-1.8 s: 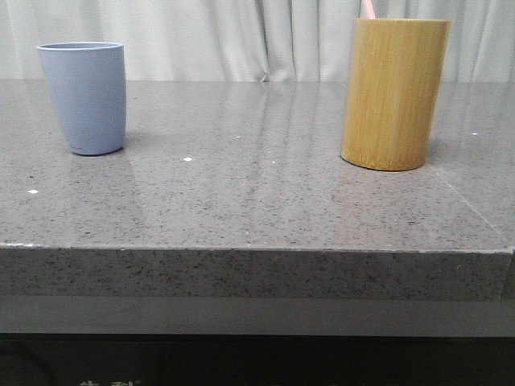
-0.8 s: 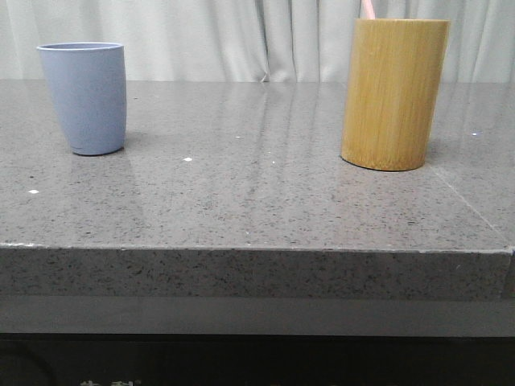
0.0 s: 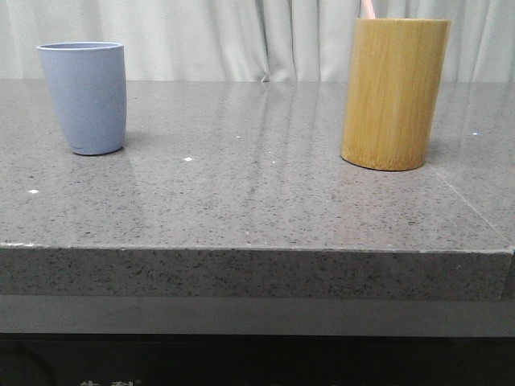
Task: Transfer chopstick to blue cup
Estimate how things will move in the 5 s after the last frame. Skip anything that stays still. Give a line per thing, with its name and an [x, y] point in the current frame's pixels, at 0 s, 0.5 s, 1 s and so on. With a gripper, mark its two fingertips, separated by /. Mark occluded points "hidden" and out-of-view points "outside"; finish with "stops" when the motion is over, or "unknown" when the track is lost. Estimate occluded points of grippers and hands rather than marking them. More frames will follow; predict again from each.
blue cup: [87, 97] [87, 97] [87, 97] [87, 97] [87, 97] [87, 97] [87, 97] [88, 97] [92, 87] [129, 75] [202, 86]
black gripper: outside outside outside outside outside outside [93, 59]/[158, 64] [105, 85]/[150, 91] [120, 80]/[135, 84] [155, 66]/[170, 69] [228, 76]/[244, 80]

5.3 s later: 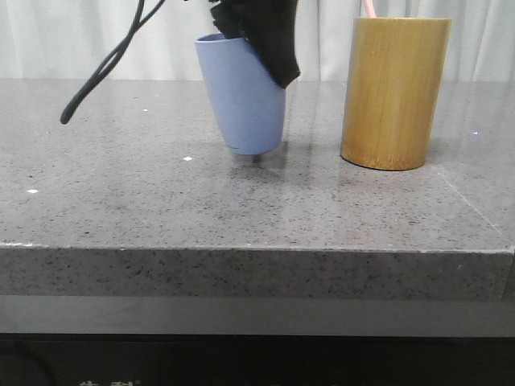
blue cup: [245, 93] [243, 101] [245, 105] stops
black gripper: [272, 83]/[287, 86] [269, 83]/[284, 87] [269, 84]/[290, 88] [265, 22]/[306, 24] outside outside outside outside outside outside outside

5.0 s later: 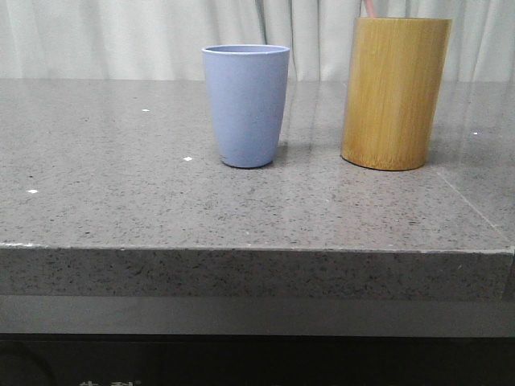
pink chopstick: [378, 48] hidden hidden hidden [247, 24] [238, 42] [231, 45] [224, 48] stops

